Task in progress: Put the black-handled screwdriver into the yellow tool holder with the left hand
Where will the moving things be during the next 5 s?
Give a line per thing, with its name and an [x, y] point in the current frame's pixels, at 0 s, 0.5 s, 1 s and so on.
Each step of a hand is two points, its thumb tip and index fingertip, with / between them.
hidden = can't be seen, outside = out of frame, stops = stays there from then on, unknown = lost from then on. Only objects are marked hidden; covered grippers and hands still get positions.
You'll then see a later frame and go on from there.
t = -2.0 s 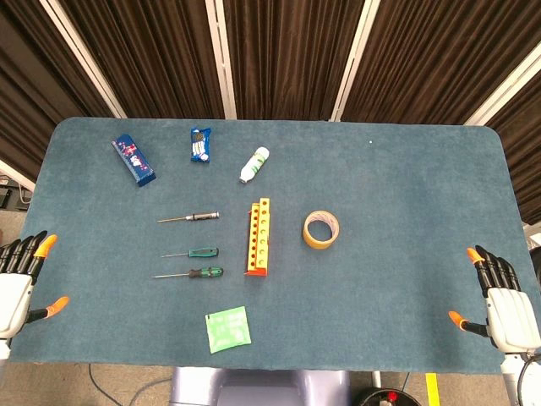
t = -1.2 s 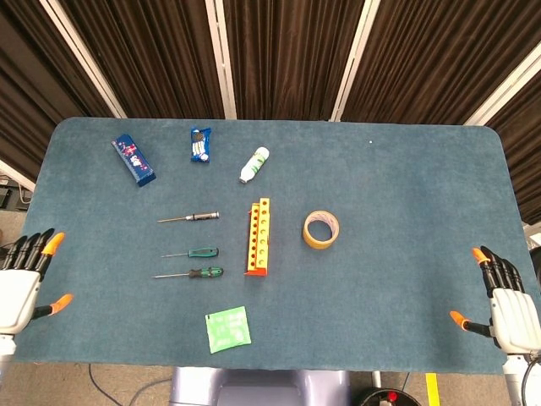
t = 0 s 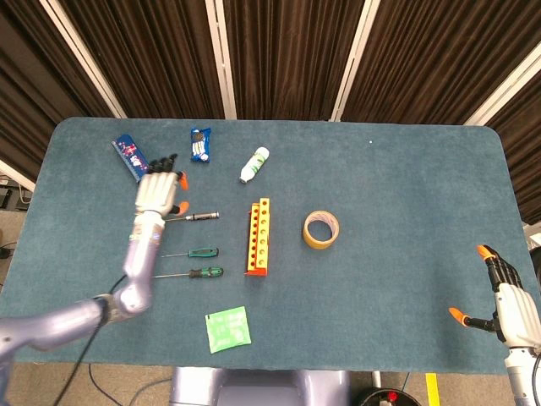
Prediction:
black-handled screwdriver: [190, 217] [190, 217] [190, 217] [191, 217] [200, 210] [229, 198] [260, 197] [268, 206] stops
left robot hand: [187, 204]/[186, 188] [206, 214]/[204, 199] [210, 218]/[207, 207] [213, 219]/[212, 210] [220, 212]/[220, 204] [246, 198]/[246, 189] [271, 195]/[270, 184] [274, 206]/[273, 194] stops

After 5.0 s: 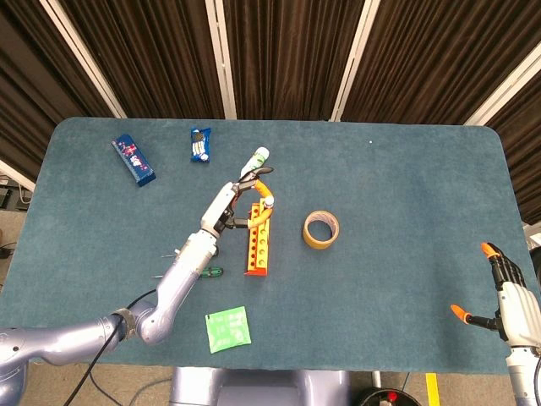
black-handled screwdriver: [266, 210] [266, 212] [266, 217] [265, 222] [265, 224] stops
left robot hand: [271, 209]/[271, 198] [271, 211]/[270, 200] [271, 217]/[270, 206] [269, 222]/[268, 211] [269, 224]/[268, 213] [269, 225]/[268, 214] [269, 225]/[268, 214] [270, 227]/[270, 216] [268, 231]/[273, 204] [266, 236]/[268, 187] [225, 234]/[226, 180]

